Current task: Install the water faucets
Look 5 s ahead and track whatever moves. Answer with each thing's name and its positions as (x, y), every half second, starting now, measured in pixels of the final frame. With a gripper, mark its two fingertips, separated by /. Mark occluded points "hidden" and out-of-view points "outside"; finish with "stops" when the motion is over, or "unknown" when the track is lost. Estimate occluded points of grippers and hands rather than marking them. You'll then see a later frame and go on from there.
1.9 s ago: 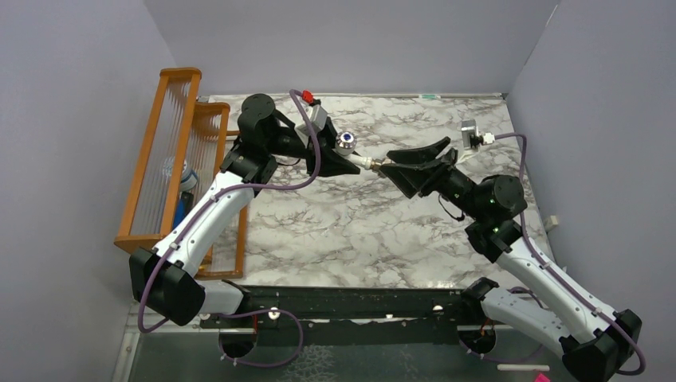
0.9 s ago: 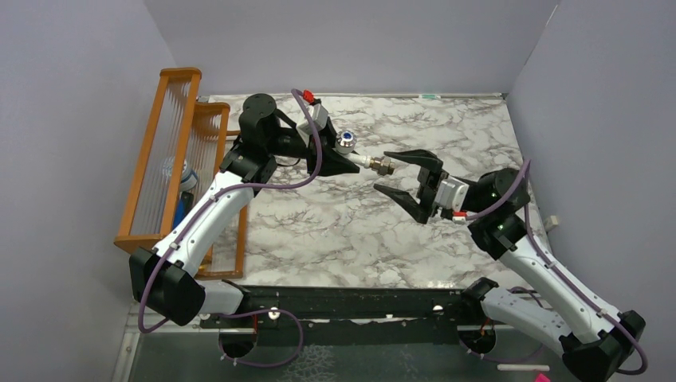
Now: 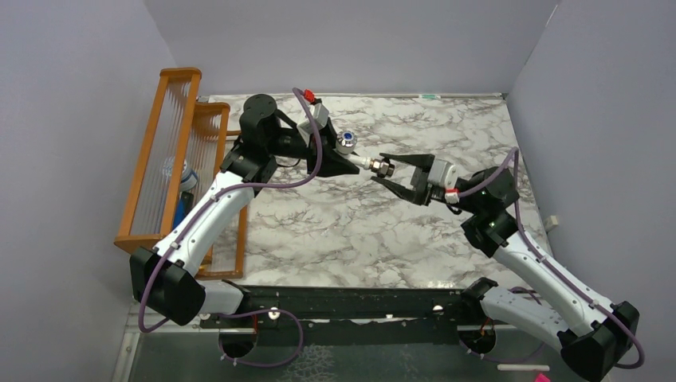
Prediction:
robot's right gripper: (373, 173)/(380, 154) (376, 166)/(379, 161) (384, 158)/(394, 141) (379, 173)/(389, 144) (372, 182)/(378, 158) (374, 177)/(380, 158) (373, 177)/(379, 160) (374, 170)/(384, 155) (376, 170)/(390, 141) (370, 185)/(377, 154) (371, 179)/(376, 158)

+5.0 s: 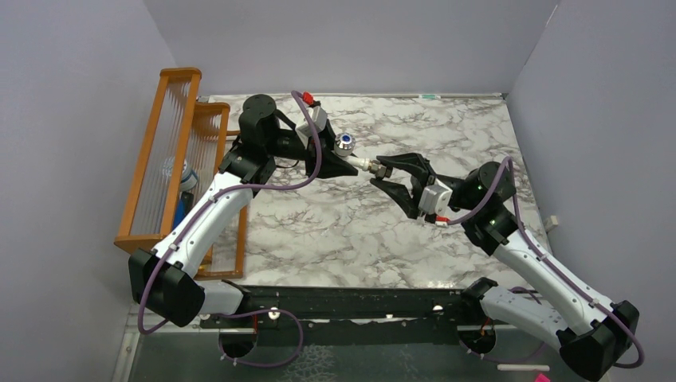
robot's right gripper: (371, 179)/(376, 158) (372, 176)/(378, 157) (377, 162)/(384, 151) (387, 151)/(412, 116) (377, 186)/(390, 142) (372, 186)/(379, 153) (374, 180)/(378, 161) (374, 169)/(379, 159) (375, 163)/(384, 150) (377, 181)/(387, 140) (373, 182)/(381, 151)

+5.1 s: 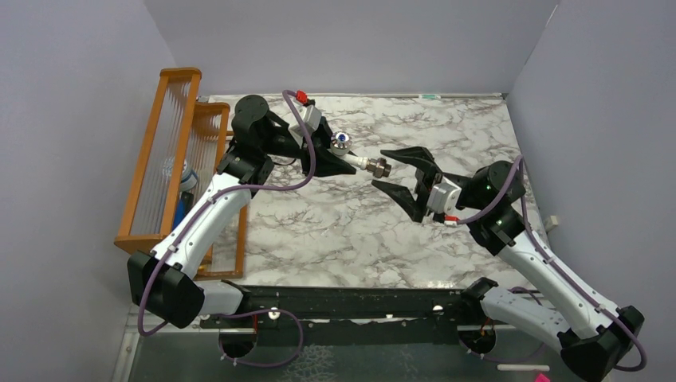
robot's right gripper: (373, 181)/(380, 152) (374, 174)/(379, 156) (375, 165)/(380, 153) (372, 166)/(382, 147) (376, 179)/(388, 142) (374, 181)/(383, 150) (369, 183)/(376, 158) (371, 174)/(376, 158) (369, 169)/(375, 154) (370, 166)/(382, 143) (374, 185)/(387, 146)

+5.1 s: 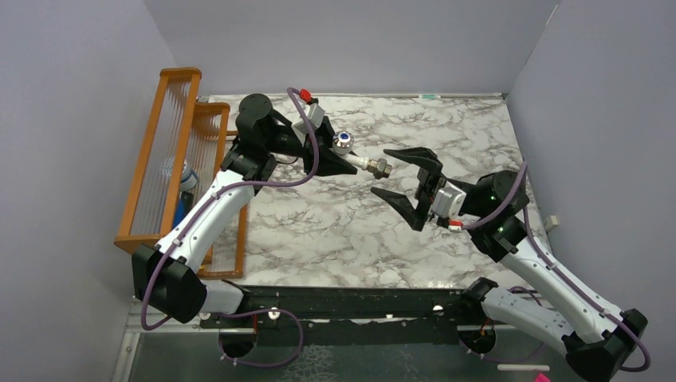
robot's right gripper: (372, 187)/(384, 151) (370, 182)/(377, 156) (370, 175)/(376, 157) (368, 178)/(375, 159) (366, 171)/(370, 162) (366, 171)/(372, 158) (370, 176)/(382, 144) (369, 193)/(376, 162) (369, 181)/(376, 161) (368, 177)/(375, 158) (369, 175)/(374, 163)

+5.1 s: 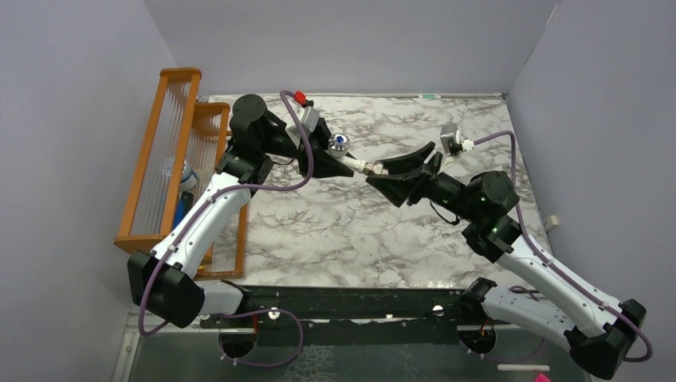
robot's right gripper: (369, 175)/(375, 161) (372, 171)/(385, 145) (366, 187)/(376, 154) (365, 182)/(372, 157) (369, 178)/(374, 161) (370, 176)/(378, 157) (368, 175)/(380, 154) (376, 174)/(394, 141) (370, 185)/(381, 155) (369, 179)/(377, 159) (370, 177)/(377, 160)

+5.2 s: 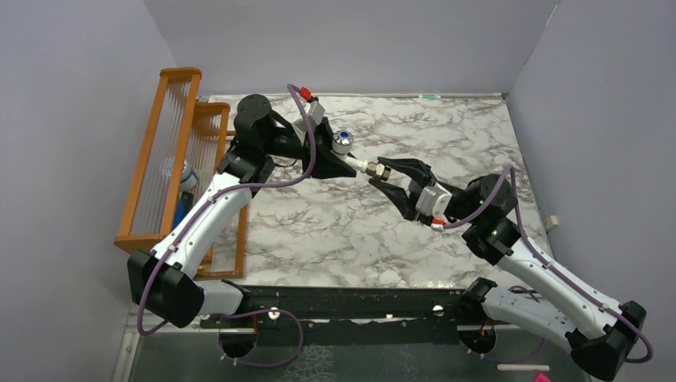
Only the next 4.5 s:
white faucet with chrome knob: (345, 151) (346, 152) (349, 155) (352, 159) (345, 180) (342, 192) (341, 188) (340, 171) stops
metal hex nut fitting: (380, 171) (380, 171) (378, 171) (376, 171) (366, 191) (362, 201) (361, 195) (362, 177) stops
robot's left gripper: (359, 165)/(358, 172) (360, 165)/(358, 173) (362, 158)/(361, 166) (359, 171)/(361, 175) (349, 197)/(353, 199) (347, 202)/(351, 203) (345, 201)/(351, 203) (340, 196)/(354, 201) (336, 194)/(351, 198) (316, 159)/(339, 169)
robot's right gripper: (370, 176)/(377, 159) (370, 180)/(379, 156) (392, 179)/(410, 149) (386, 164)/(409, 156) (377, 173)/(406, 167) (382, 176)/(411, 173) (382, 176)/(411, 173) (382, 177)/(411, 173) (382, 177)/(411, 173) (398, 154)/(433, 146)

